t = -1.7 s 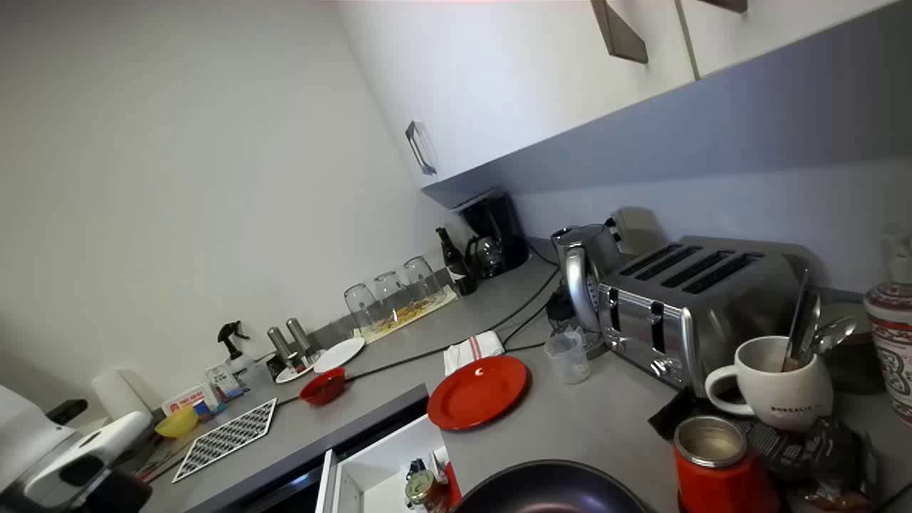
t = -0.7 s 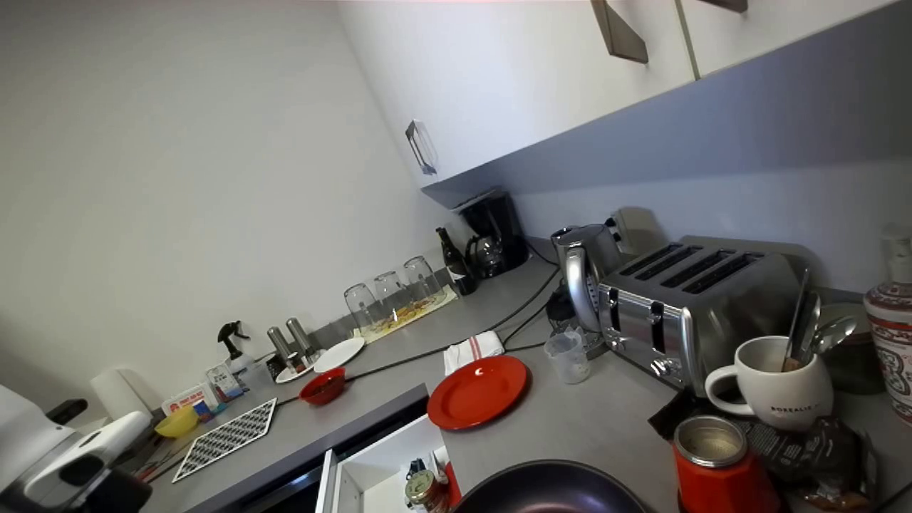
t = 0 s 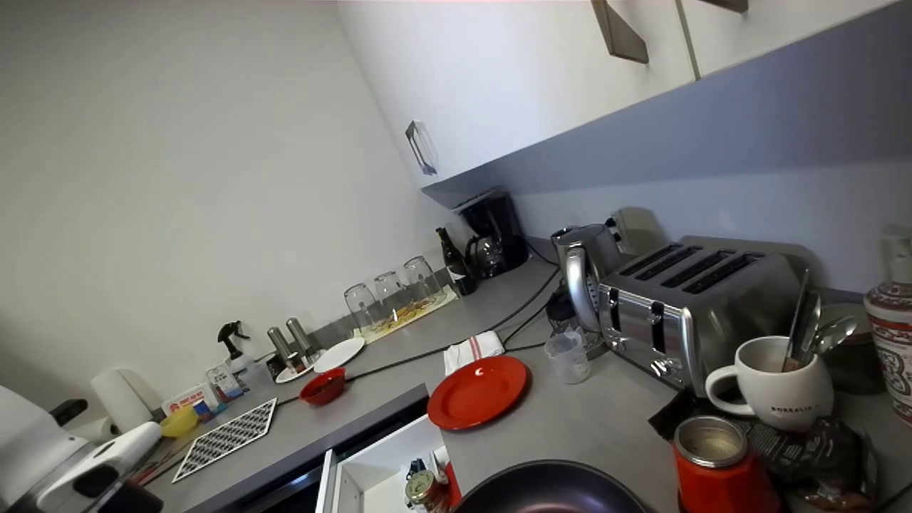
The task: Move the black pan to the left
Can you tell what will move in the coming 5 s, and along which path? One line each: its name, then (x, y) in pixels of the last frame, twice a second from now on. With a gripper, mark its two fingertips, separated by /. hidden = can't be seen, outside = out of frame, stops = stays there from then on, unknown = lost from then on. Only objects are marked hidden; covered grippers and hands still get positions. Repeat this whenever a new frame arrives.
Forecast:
black robot gripper: outside outside outside outside (392, 496)/(352, 462) (459, 489)/(422, 453) outside outside (663, 512)/(633, 500) outside outside

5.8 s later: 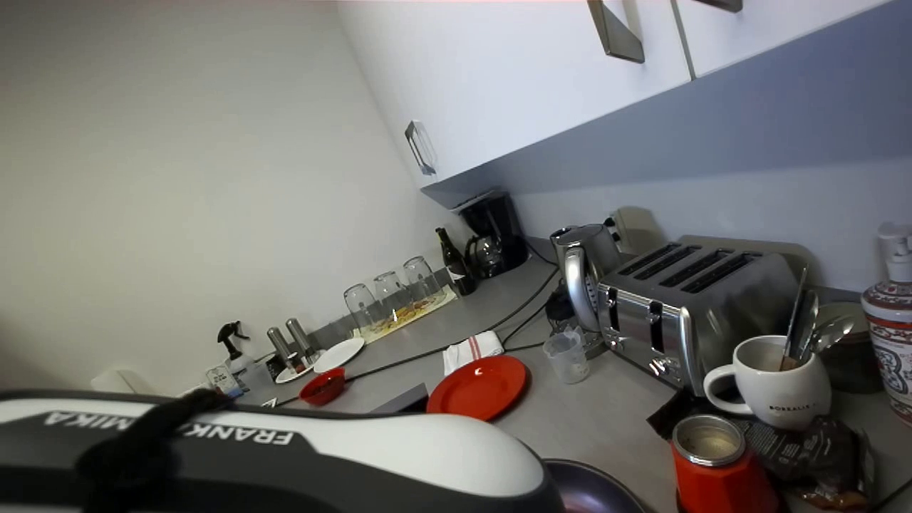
black frying pan: (554, 512) (554, 512) hidden hidden hidden hidden (518, 503) (508, 498) (498, 494) (506, 489) (493, 480)

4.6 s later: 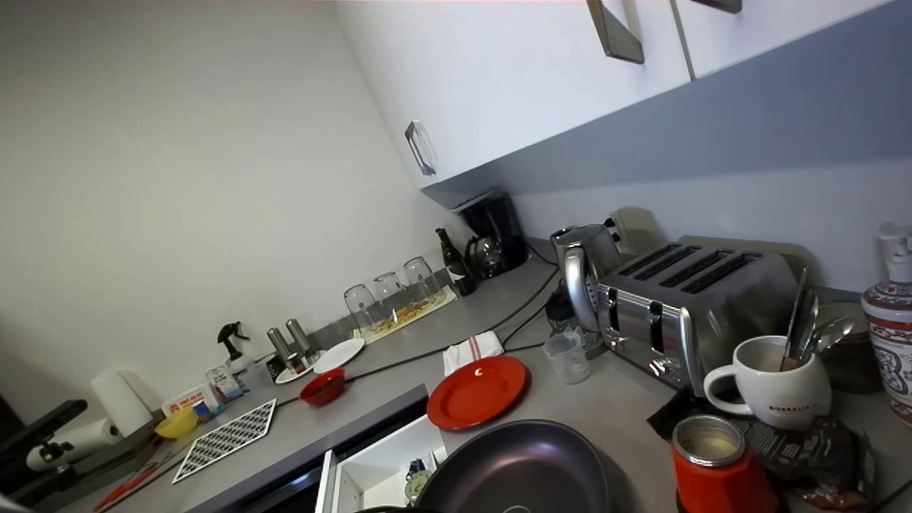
black frying pan: (509, 487) (488, 479) (460, 475) (475, 479) (490, 484) (513, 475) (537, 464) (559, 452) (551, 442) (551, 437) (544, 425)

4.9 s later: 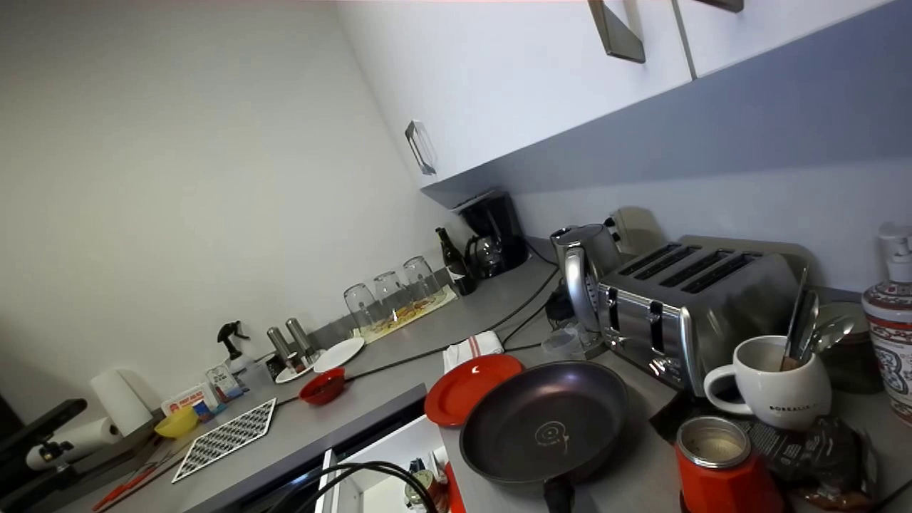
clear plastic measuring cup: (563, 353) (542, 349) (532, 352) stops
black robot gripper: outside (554, 502)/(537, 499) (551, 492)/(534, 486) outside outside outside outside outside outside (311, 503)/(294, 492) (312, 486)/(296, 479)

